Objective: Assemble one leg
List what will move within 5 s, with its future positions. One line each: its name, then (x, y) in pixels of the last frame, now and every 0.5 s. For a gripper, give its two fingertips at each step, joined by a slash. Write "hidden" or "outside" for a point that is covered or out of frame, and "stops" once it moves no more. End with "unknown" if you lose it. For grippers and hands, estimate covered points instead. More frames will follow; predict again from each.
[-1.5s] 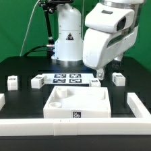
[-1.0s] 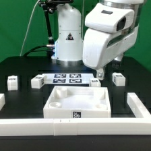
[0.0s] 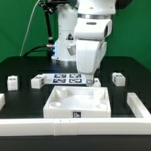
white square tabletop: (79, 103) (79, 103) (79, 103) (79, 103) (79, 103) (78, 103) (75, 104) (81, 105) (97, 107) (102, 108) (102, 108)
gripper: (90, 84)/(95, 75) (91, 86)/(95, 77) (90, 89)/(91, 81) (83, 93)/(86, 84) (79, 96)/(83, 87) (81, 95)/(83, 90) (81, 93)/(82, 92) (82, 93)/(82, 92) (95, 97)/(95, 96) (100, 96)/(100, 95) (100, 99)/(100, 94)

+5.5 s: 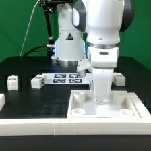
white table leg with tags: (119, 79) (119, 79) (119, 79) (119, 79) (119, 79) (119, 79) (119, 79) (119, 79) (119, 79) (119, 79) (119, 75)
gripper: (100, 102)/(99, 92) (103, 89)/(104, 81) (103, 85)/(105, 77) (105, 83)/(117, 78) (107, 82)/(127, 79) (111, 80)/(130, 78) (111, 79)/(128, 77) (109, 78)/(126, 76) (109, 79)/(126, 78) (109, 79)/(125, 78) (113, 79)/(121, 79)

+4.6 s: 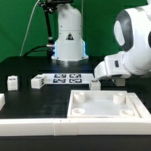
white table leg with tags: (119, 79) (119, 74) (120, 69) (121, 65) (121, 63) (119, 53) (121, 55) (124, 61) (126, 64) (129, 70) (129, 77)
gripper: (110, 79)/(124, 78) (113, 79)/(121, 79) (113, 77)/(121, 77) (115, 61)/(123, 61) (116, 64)/(124, 63) (112, 55)/(121, 54) (114, 51)/(124, 50) (118, 63)/(128, 62) (120, 65)/(130, 63) (120, 71)/(131, 69) (124, 79)/(135, 77)

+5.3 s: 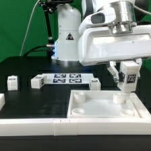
white table leg with tags: (128, 79) (129, 88) (130, 94) (130, 95) (129, 97) (129, 98) (129, 98) (129, 98) (129, 98) (130, 98) (131, 98)
gripper: (122, 80)/(134, 78) (123, 86)/(134, 85) (122, 96)/(134, 94) (122, 100)/(134, 98) (121, 100)/(135, 98) (115, 101)/(140, 97) (116, 92)/(141, 88) (117, 94)/(142, 90) (115, 93)/(140, 87) (117, 93)/(138, 88) (122, 92)/(134, 89)

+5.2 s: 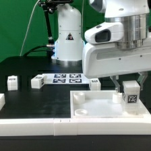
gripper: (123, 92)/(134, 89) (123, 90)/(136, 90) (128, 89)/(138, 91) (133, 89)/(142, 92) (123, 89)/(148, 92) (119, 92)/(148, 91) (123, 94)/(147, 89) (125, 94)/(140, 90) (125, 93)/(136, 91) (123, 93)/(136, 93) (125, 92)/(136, 94)

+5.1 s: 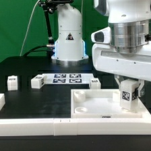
gripper: (126, 91)/(137, 94) (123, 90)/(144, 95) (118, 91)/(147, 91) (116, 93)/(141, 87) (121, 92)/(135, 88) (123, 91)/(134, 89) (123, 90)/(136, 90) (124, 90)/(135, 92) (128, 89)/(134, 93) (125, 87)/(138, 95) (121, 88)/(146, 94)

